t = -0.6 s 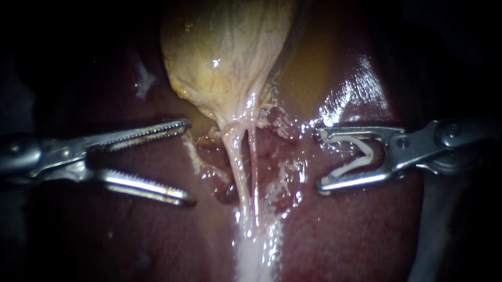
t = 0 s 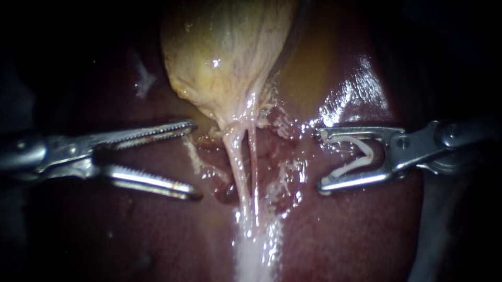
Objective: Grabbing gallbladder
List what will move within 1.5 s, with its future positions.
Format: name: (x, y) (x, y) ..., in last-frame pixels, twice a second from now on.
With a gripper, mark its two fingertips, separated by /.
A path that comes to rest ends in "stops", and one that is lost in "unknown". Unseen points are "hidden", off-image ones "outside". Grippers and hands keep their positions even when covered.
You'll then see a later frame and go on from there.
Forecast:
left gripper: (195, 125)/(200, 195) (224, 113)/(229, 163) (242, 123)/(245, 140) (238, 124)/(238, 129)

